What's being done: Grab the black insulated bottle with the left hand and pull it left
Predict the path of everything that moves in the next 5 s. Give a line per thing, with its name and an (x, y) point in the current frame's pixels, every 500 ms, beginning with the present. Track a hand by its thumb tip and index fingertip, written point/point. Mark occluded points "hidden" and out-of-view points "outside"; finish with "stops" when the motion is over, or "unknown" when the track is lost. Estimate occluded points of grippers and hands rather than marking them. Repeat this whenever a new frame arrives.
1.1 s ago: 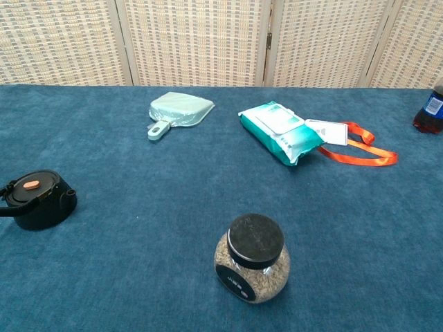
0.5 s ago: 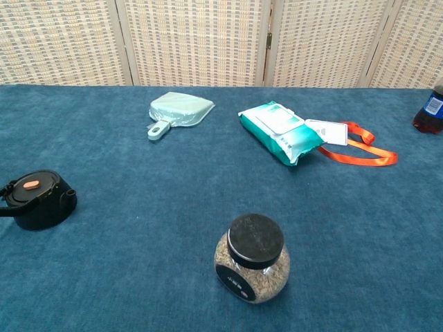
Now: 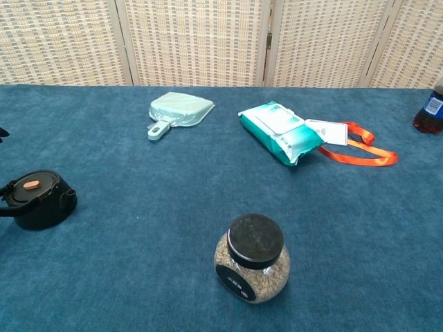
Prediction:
black kettle with handle: (39, 200) (39, 200) (43, 192) (51, 177) (55, 171) (54, 171) (54, 172) (52, 174) (51, 177) (51, 180) (50, 183)
left robot hand: (0, 211)/(9, 135) (0, 213)/(44, 139) (4, 205)/(51, 133) (7, 185)/(48, 119) (3, 187)/(38, 139) (3, 201)/(34, 165) (8, 212)/(36, 181) (8, 210)/(30, 181) (7, 213)/(21, 189) (8, 224)/(18, 199) (12, 234)/(16, 210)

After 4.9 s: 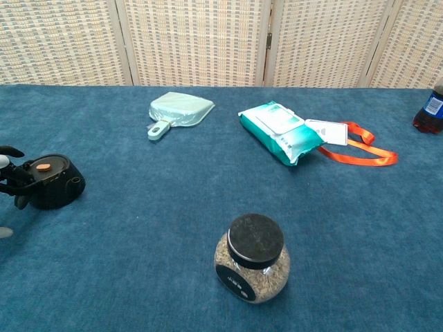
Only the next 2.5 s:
black kettle with handle: (51, 182) (49, 187) (39, 193) (15, 211) (4, 174) (2, 166)
left robot hand: (12, 232)/(19, 208) (15, 238)/(1, 216) (24, 218)/(4, 194) (26, 175)/(0, 173) outside outside

